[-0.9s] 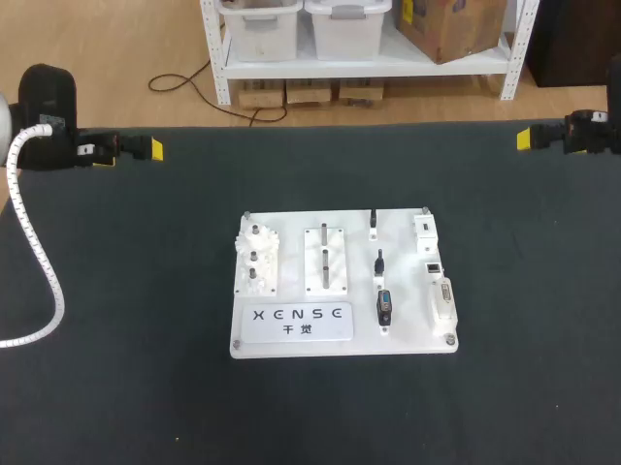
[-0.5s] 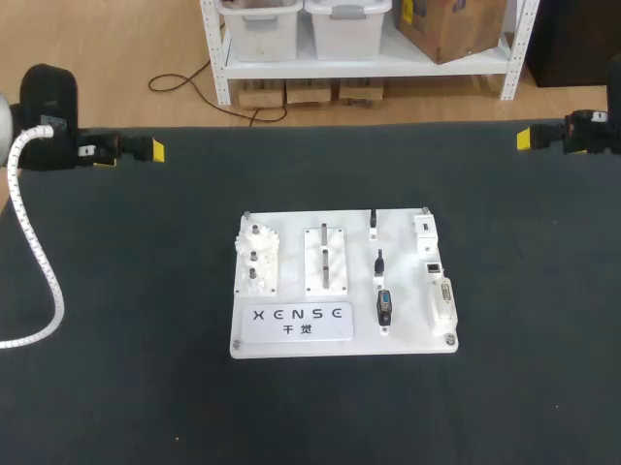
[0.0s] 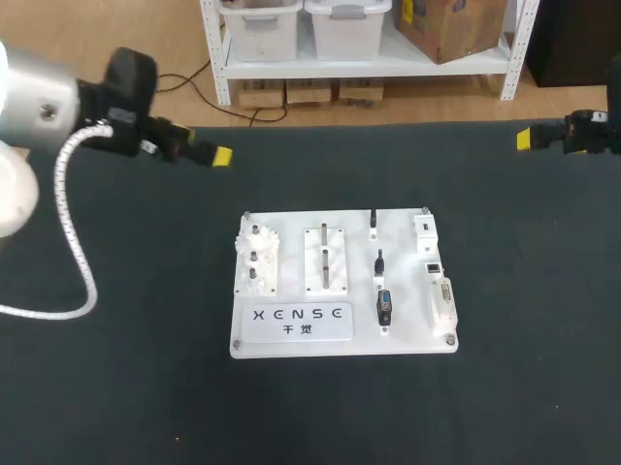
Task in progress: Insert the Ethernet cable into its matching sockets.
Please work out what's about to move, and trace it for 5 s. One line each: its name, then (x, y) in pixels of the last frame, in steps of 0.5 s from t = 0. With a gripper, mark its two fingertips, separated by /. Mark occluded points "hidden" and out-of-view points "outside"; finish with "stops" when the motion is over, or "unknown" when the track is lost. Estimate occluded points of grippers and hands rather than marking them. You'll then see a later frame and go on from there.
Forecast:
robot's left gripper: (189, 138)/(225, 157) (269, 160)/(283, 199) (295, 184)/(293, 234) (298, 215)/(299, 266) (299, 221)/(299, 270) stops
robot's right gripper: (521, 144)/(564, 147) (521, 144)/(564, 147) (521, 144)/(564, 147) (521, 144)/(564, 147) (521, 144)/(564, 147) (521, 144)/(564, 148) (463, 171)/(510, 172) (399, 229)/(456, 231) (365, 260)/(424, 256) (359, 266)/(418, 261) (363, 267)/(405, 262)

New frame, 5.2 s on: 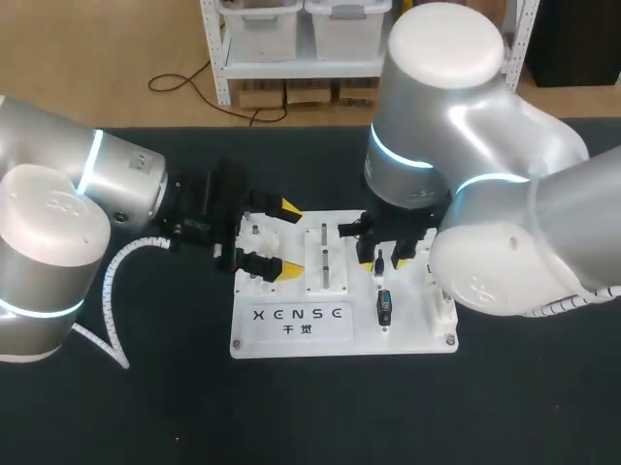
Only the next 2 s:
black Ethernet plug: (379, 264) (387, 252) (415, 240) (436, 243) (440, 250)
robot's right gripper: (371, 267)/(396, 264) (378, 261)/(387, 260) (411, 242)/(420, 241) (432, 246)/(441, 245) (434, 255)/(443, 254)

